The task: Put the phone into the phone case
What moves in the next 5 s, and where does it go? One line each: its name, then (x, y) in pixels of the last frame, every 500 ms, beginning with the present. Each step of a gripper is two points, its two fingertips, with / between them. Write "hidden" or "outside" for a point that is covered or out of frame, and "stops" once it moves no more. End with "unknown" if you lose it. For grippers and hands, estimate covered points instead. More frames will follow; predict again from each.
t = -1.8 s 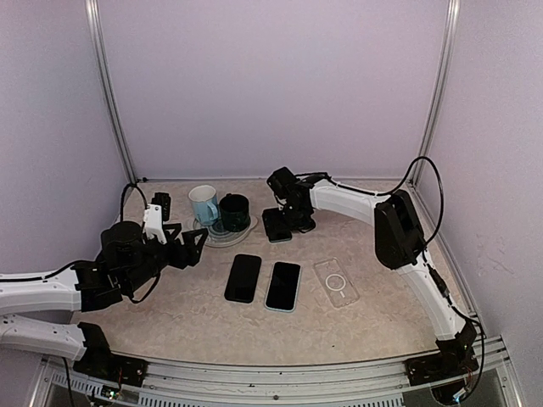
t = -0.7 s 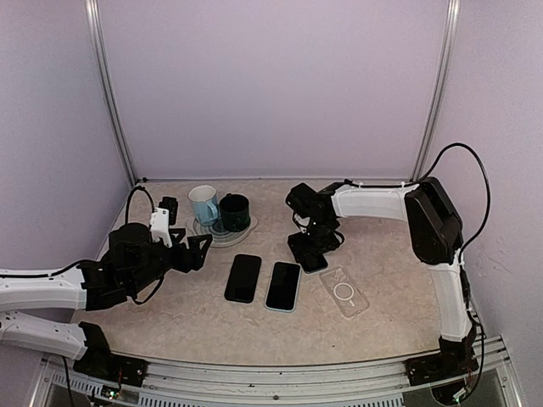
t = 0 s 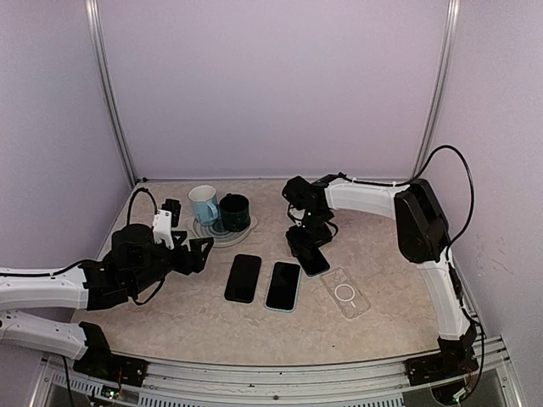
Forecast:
black smartphone: (310, 255) (309, 242) (333, 262) (347, 280) (348, 290) (347, 292) (346, 293) (344, 292) (332, 289) (322, 282) (315, 280)
clear phone case with white ring: (345, 293) (345, 293) (345, 293) (345, 293) (345, 293) (345, 293) (345, 293) (344, 292) (332, 290) (321, 282) (315, 280)
robot's left gripper: (186, 234)/(212, 240) (186, 235)/(212, 241) (191, 237)/(216, 243) (196, 238)/(221, 245) (197, 238)/(222, 245) (197, 239)/(223, 246) (198, 240)/(224, 247) (200, 239)/(226, 246) (257, 240)/(281, 247) (299, 263)/(314, 265) (309, 263)/(311, 263)
robot's right gripper: (295, 255)/(315, 248) (290, 237)/(310, 228) (318, 247)/(340, 237) (330, 275)/(353, 266) (331, 287)/(354, 278) (328, 293)/(356, 280) (331, 300)/(360, 288) (334, 299)/(355, 289) (320, 297)/(340, 286) (309, 289)/(328, 277) (308, 285)/(328, 272)

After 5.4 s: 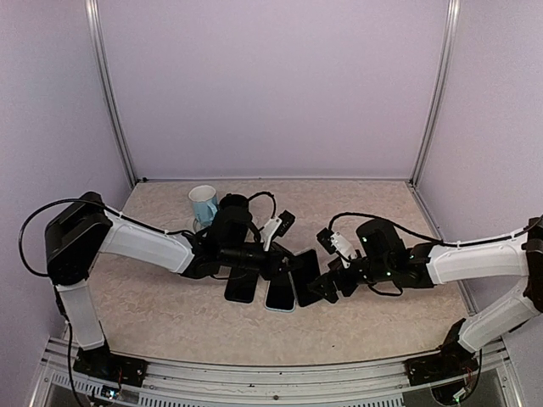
black smartphone: (306, 278) (301, 289) (298, 283) (302, 260) (307, 245) (310, 236) (317, 230) (319, 235) (315, 246) (313, 249) (321, 287)
clear phone case with white ring: (305, 277) (301, 288) (298, 282) (302, 259) (307, 244) (310, 234) (317, 229) (319, 235) (315, 245) (313, 249) (321, 288)
robot's left gripper: (300, 262)/(302, 264) (294, 276)/(294, 278) (294, 270)/(293, 274) (286, 265)/(287, 300) (295, 268)/(295, 271) (315, 261)/(317, 275) (320, 255)/(323, 275) (304, 256)/(305, 261) (293, 220)/(300, 247) (287, 210)/(301, 233) (184, 212)/(216, 209)
robot's right gripper: (308, 288)/(328, 267) (310, 301)/(312, 277) (302, 292)/(302, 290) (306, 263)/(306, 260) (310, 253)/(309, 250) (311, 244)/(310, 241) (315, 239)/(315, 236) (322, 241)/(321, 237) (315, 257)/(314, 254) (314, 254)/(315, 252) (324, 288)/(325, 289)

